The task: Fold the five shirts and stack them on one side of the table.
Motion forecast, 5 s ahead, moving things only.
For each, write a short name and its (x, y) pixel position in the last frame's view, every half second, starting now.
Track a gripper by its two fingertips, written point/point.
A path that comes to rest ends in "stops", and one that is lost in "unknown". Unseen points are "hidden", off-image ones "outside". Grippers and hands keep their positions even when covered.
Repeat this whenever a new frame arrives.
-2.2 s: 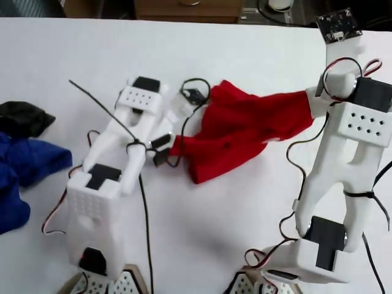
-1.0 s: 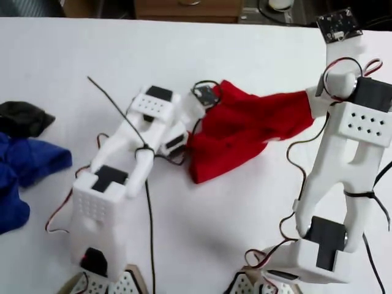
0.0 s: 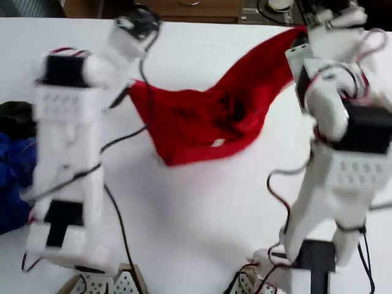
red T-shirt with black print: (214, 110) (233, 108) (233, 173) (246, 149) (245, 153) (234, 202) (236, 195) (220, 171) (205, 147) (203, 149) (202, 150)
left gripper: (131, 82)/(130, 88) (75, 87)/(73, 93) (20, 99)/(17, 105) (44, 93)/(39, 98) (34, 117)/(30, 122) (16, 140)/(11, 143) (30, 139)/(26, 143) (73, 112)/(71, 116) (115, 85)/(115, 90) (121, 91)/(119, 96) (120, 94)/(118, 100)
right gripper: (300, 34)/(307, 31) (352, 43)/(366, 42) (379, 87)/(390, 85) (370, 65)/(382, 62) (382, 102)/(391, 99) (385, 157)/(391, 154) (375, 172)/(383, 169) (331, 114)/(339, 112) (288, 56)/(295, 54) (272, 67)/(279, 64) (269, 74)/(275, 71)

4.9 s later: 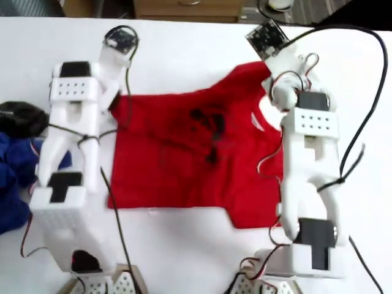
red T-shirt with black print: (202, 150) (202, 149) (204, 142) (205, 140) (198, 144) (167, 160) (160, 167) (155, 167) stops
left gripper: (120, 96)/(118, 102) (119, 88)/(117, 92) (112, 84)/(110, 89) (111, 83)/(110, 88) (103, 80)/(101, 86) (69, 75)/(68, 81) (62, 103)/(63, 110) (47, 114)/(45, 121) (38, 120)/(36, 125) stops
right gripper: (268, 73)/(274, 70) (271, 75)/(277, 72) (295, 55)/(302, 51) (306, 49)/(313, 47) (317, 46)/(327, 43) (344, 43)/(371, 39) (271, 95)/(302, 85) (195, 126)/(217, 115) (155, 145)/(174, 132) (148, 151)/(166, 137) (145, 152)/(162, 140)

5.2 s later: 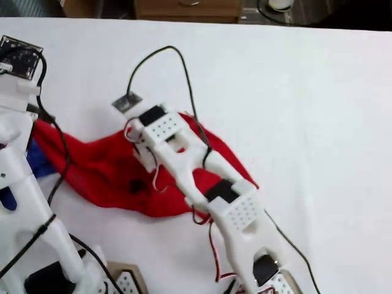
red T-shirt with black print: (152, 167) (153, 166) (158, 167) (159, 168) (159, 168) (159, 168) (163, 164) (175, 154) (205, 132) (219, 120) (216, 132)
left gripper: (36, 120)/(34, 126) (40, 119)/(37, 125) (62, 125)/(61, 131) (73, 126)/(71, 131) (74, 125)/(72, 131) (74, 125)/(72, 130) (82, 118)/(81, 124) (88, 104)/(88, 111) (71, 86)/(69, 92) (55, 73)/(52, 79) (30, 80)/(27, 86)
right gripper: (143, 153)/(160, 141) (162, 129)/(176, 119) (172, 123)/(188, 115) (174, 124)/(190, 115) (174, 123)/(185, 117) (174, 122)/(179, 119) (195, 98)/(201, 95) (238, 62)/(245, 59) (309, 39)/(319, 37) (351, 22)/(363, 20) (363, 43)/(373, 41)

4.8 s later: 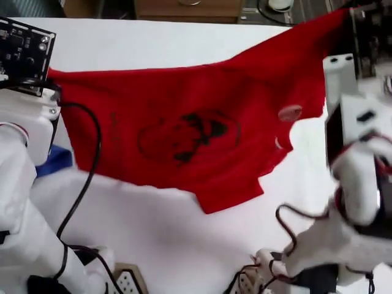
red T-shirt with black print: (211, 121) (224, 150) (230, 183) (235, 197) (233, 184) (213, 156) (203, 153) (204, 163) (206, 167) (207, 169) (207, 170)
left gripper: (47, 71)/(44, 77) (6, 93)/(2, 99) (21, 96)/(17, 101) (27, 130)/(22, 134) (38, 122)/(33, 126) (80, 93)/(78, 99) (110, 99)/(108, 105) (117, 119)/(116, 125) (123, 140)/(122, 146) (132, 165)/(130, 170) (136, 179)/(134, 184)
right gripper: (350, 17)/(361, 15) (381, 82)/(391, 80) (388, 146)/(391, 142) (390, 191)/(391, 187) (378, 109)/(388, 107) (315, 52)/(324, 49) (277, 59)/(284, 55) (279, 98)/(285, 95) (280, 132)/(286, 129) (276, 163)/(282, 160) (275, 179)/(280, 176)

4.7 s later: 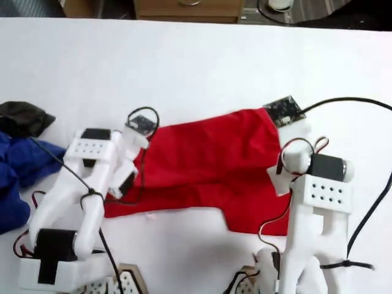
left gripper: (136, 175)/(134, 180) (136, 182)/(134, 186) (136, 188)/(134, 193) (136, 193)/(134, 198) (137, 191)/(135, 206) (125, 164)/(126, 188) (109, 133)/(116, 150) (118, 140)/(124, 157) (102, 136)/(110, 153) (100, 128)/(107, 145) (104, 124)/(112, 142)
right gripper: (274, 175)/(280, 172) (275, 182)/(280, 179) (275, 189)/(281, 186) (275, 193)/(281, 190) (275, 189)/(286, 186) (272, 167)/(292, 161) (262, 137)/(282, 131) (251, 130)/(271, 124) (264, 127)/(282, 122) (260, 122)/(279, 117) (258, 118)/(277, 113)

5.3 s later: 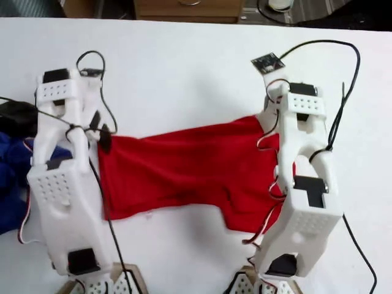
left gripper: (99, 134)/(107, 153) (116, 148)/(119, 168) (132, 162)/(131, 184) (137, 181)/(137, 204) (126, 180)/(127, 203) (116, 170)/(119, 191) (108, 155)/(113, 173) stops
right gripper: (261, 121)/(280, 116) (260, 133)/(280, 128) (260, 145)/(279, 139) (258, 172)/(278, 166) (261, 180)/(281, 173) (256, 199)/(275, 191) (244, 225)/(263, 216) (238, 226)/(258, 218) stops

